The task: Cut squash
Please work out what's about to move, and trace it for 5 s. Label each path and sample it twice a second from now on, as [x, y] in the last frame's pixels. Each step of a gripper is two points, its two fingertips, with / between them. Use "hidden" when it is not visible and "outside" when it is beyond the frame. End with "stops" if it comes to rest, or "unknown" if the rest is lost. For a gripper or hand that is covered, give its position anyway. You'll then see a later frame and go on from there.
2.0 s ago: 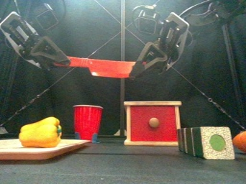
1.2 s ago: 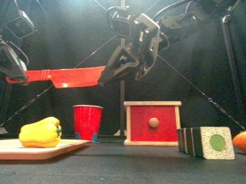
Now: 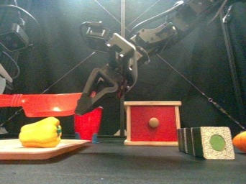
red plastic knife: [39, 104] [36, 100] [35, 106] [35, 105] [35, 103] [33, 100] [27, 95] [29, 86] [42, 70] [42, 70] [25, 96]
right gripper: [76, 113]/[79, 114] [72, 111]/[75, 112] [70, 119]/[73, 120] [70, 118]/[73, 120] [70, 113]/[73, 114] [69, 109]/[71, 110] [65, 103]/[68, 105] [67, 97]/[71, 100] [77, 80]/[80, 82] [77, 78]/[80, 80] [66, 104]/[69, 106]

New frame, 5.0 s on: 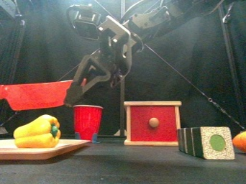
red plastic knife: [25, 96] [22, 105] [22, 106] [22, 108] [25, 110] [28, 111] [32, 111] [33, 114] [33, 118] [33, 122] [34, 124]
yellow toy bell pepper: [38, 133] [38, 133] [38, 133] [39, 134] [41, 134] [43, 134] [45, 134] [45, 134] [46, 134] [46, 134] [43, 136]
right gripper: [66, 104]/[69, 106] [63, 113]/[67, 114] [63, 114]/[66, 116] [63, 117]/[67, 118] [65, 119]/[69, 120] [67, 120]/[71, 122] [70, 122]/[73, 123] [70, 125]/[73, 126] [70, 129]/[73, 130] [70, 133]/[73, 133] [71, 136]/[74, 137]

